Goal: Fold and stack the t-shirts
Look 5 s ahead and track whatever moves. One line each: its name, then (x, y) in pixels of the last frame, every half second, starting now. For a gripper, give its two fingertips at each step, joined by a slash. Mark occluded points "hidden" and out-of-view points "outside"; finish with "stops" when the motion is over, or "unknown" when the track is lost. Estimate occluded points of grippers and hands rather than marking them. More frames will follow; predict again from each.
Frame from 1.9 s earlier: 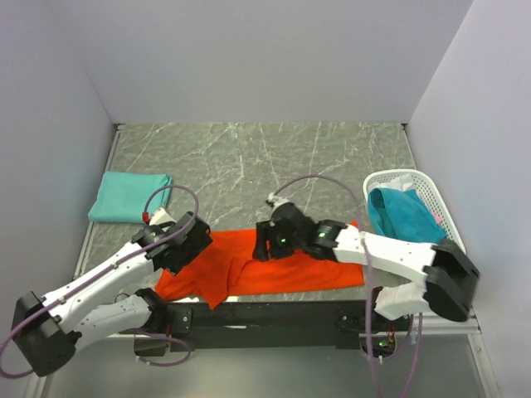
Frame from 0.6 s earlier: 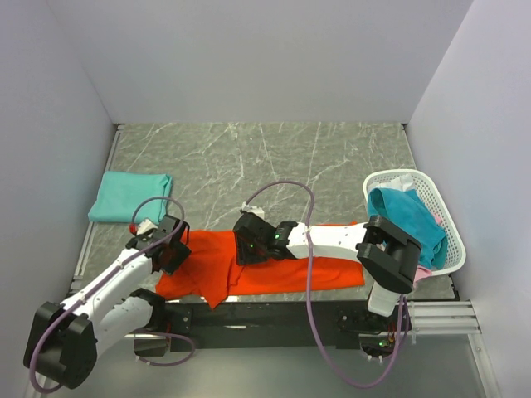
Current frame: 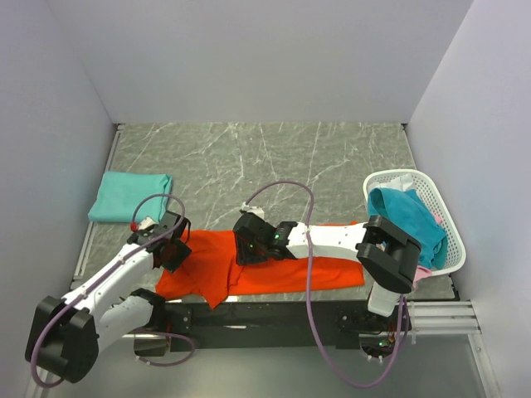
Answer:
robot's left gripper: (178, 265)/(186, 256) (182, 261)/(183, 261) (183, 257)/(183, 257) (182, 259)/(184, 256) (182, 261)/(188, 254) (185, 258)/(190, 252) (187, 256)/(187, 256) (183, 246)/(183, 246) (180, 240)/(180, 240) (170, 244)/(182, 233) (175, 247)/(194, 225)
robot's right gripper: (237, 262)/(247, 260) (237, 263)/(247, 261) (237, 259)/(243, 259) (242, 259)/(242, 259) (242, 260)/(242, 260) (242, 260)/(242, 260) (241, 259)/(241, 259) (245, 257)/(245, 257) (246, 257)/(246, 257) (248, 257)/(248, 257) (246, 251)/(255, 250)

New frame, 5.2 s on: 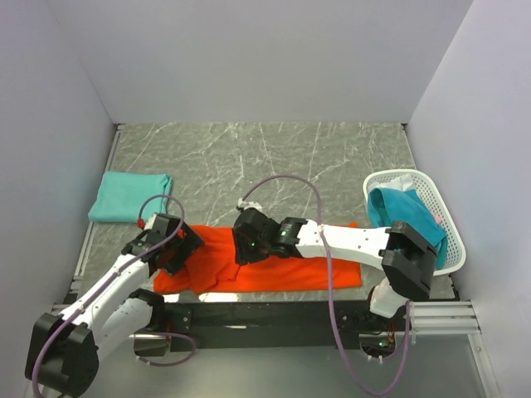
orange t-shirt: (260, 260) (261, 259) (261, 258) (261, 258) (262, 252) (264, 244) (265, 236) (260, 223) (260, 216) stops
robot's left gripper: (184, 264)/(203, 243) (189, 260)/(207, 240) (185, 261)/(204, 241) (181, 263)/(201, 242) (174, 255)/(192, 232) (196, 248)/(217, 230) (218, 192)/(238, 177) (254, 158)/(272, 144) (262, 153)/(278, 138) (247, 158)/(270, 145) (212, 233)/(236, 219)
robot's right gripper: (236, 261)/(247, 258) (231, 277)/(241, 274) (238, 272)/(238, 272) (241, 270)/(249, 269) (269, 238)/(293, 239) (304, 230)/(326, 236) (281, 251)/(305, 252) (259, 278)/(282, 272) (263, 266)/(284, 259) (269, 269)/(279, 267) (272, 270)/(273, 270)

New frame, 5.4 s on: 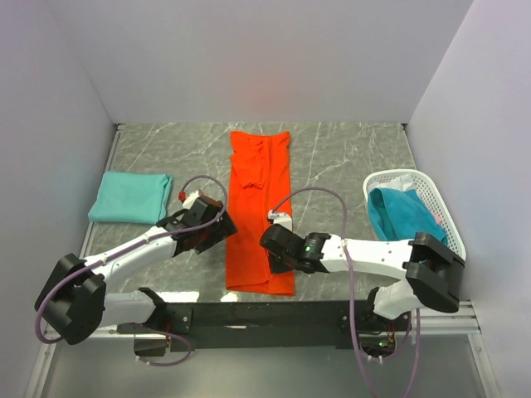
orange t-shirt: (260, 214) (260, 214) (260, 214) (260, 214) (260, 214) (259, 214) (259, 214) (259, 201) (259, 191) (259, 188) (258, 186)
robot's left gripper: (212, 243)/(236, 229) (215, 246)/(239, 233) (216, 262)/(240, 248) (222, 282)/(246, 269) (225, 284)/(235, 278) (230, 281)/(230, 281) (225, 278)/(225, 278) (228, 246)/(228, 246) (230, 213)/(230, 213) (230, 201)/(230, 201) (229, 196)/(230, 196)
robot's right gripper: (271, 266)/(271, 266) (265, 266)/(265, 266) (258, 265)/(271, 263) (283, 281)/(297, 280) (281, 288)/(291, 288) (283, 292)/(283, 292) (284, 285)/(284, 285) (284, 246)/(284, 246) (282, 218)/(282, 218) (280, 201)/(280, 201) (280, 197)/(280, 197)

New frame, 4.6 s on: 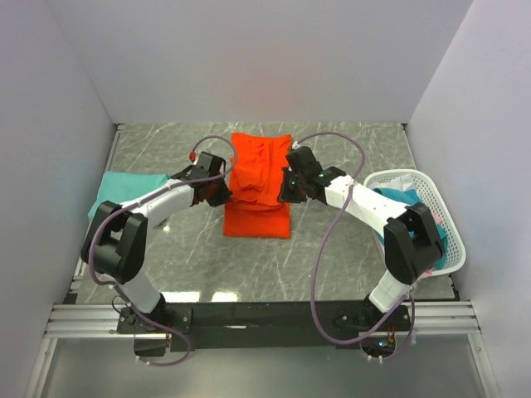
robot's left gripper: (230, 199)/(230, 199) (230, 197)/(232, 197) (219, 201)/(240, 190) (196, 213)/(218, 198) (182, 241)/(203, 224) (182, 242)/(203, 225) (182, 244)/(203, 226) (184, 243)/(205, 226) (184, 243)/(205, 225) (186, 242)/(206, 225) (202, 239)/(222, 225)
robot's right gripper: (279, 199)/(279, 199) (280, 197)/(280, 197) (275, 189)/(285, 190) (260, 203)/(277, 204) (243, 213)/(260, 211) (240, 205)/(257, 203) (240, 172)/(256, 173) (231, 197)/(247, 195) (217, 198)/(233, 196) (223, 179)/(239, 177) (265, 201)/(282, 201)

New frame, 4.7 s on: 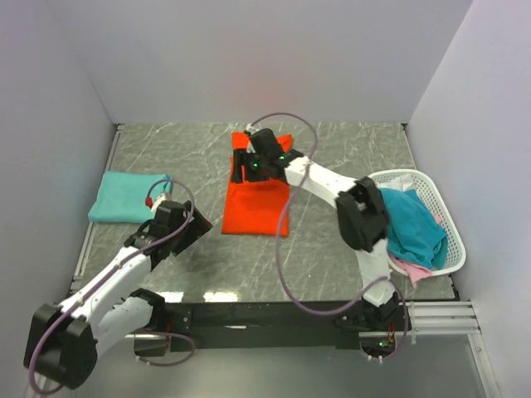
orange t-shirt: (258, 186) (258, 186) (258, 186) (258, 186) (258, 186) (257, 193) (257, 215) (256, 229) (254, 228) (255, 225) (258, 222)
robot's left gripper: (189, 241)/(210, 225) (210, 234)/(225, 223) (220, 229)/(228, 223) (221, 231)/(224, 229) (224, 231)/(224, 231) (221, 230)/(221, 230) (211, 235)/(211, 235) (201, 231)/(201, 231) (203, 220)/(203, 220) (211, 201)/(211, 201) (219, 188)/(219, 188)
robot's right gripper: (231, 180)/(247, 178) (277, 223)/(295, 223) (280, 229)/(298, 230) (279, 230)/(295, 232) (279, 231)/(291, 233) (282, 238)/(282, 238) (277, 262)/(277, 262) (272, 274)/(272, 274) (278, 256)/(278, 256) (284, 230)/(284, 230) (287, 215)/(287, 215)

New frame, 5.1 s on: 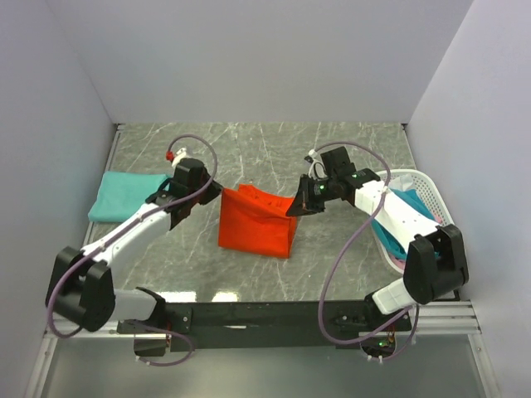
orange t-shirt: (258, 221) (260, 218) (264, 213) (265, 211) (265, 211) (265, 211) (265, 211) (265, 211) (265, 211) (268, 212) (262, 211)
robot's left gripper: (221, 187)/(221, 187) (229, 179)/(229, 179) (238, 178)/(238, 178) (229, 176)/(250, 165) (236, 198)/(259, 189) (237, 214)/(259, 205) (236, 217)/(258, 208) (219, 209)/(243, 200) (225, 211)/(249, 205) (241, 208)/(253, 206) (242, 206)/(243, 206)
robot's right gripper: (287, 214)/(287, 214) (290, 202)/(290, 202) (297, 198)/(297, 198) (300, 176)/(314, 183) (272, 196)/(290, 201) (275, 185)/(293, 191) (276, 187)/(293, 194) (303, 175)/(325, 180) (321, 209)/(344, 213) (326, 210)/(349, 215) (326, 211)/(351, 216)

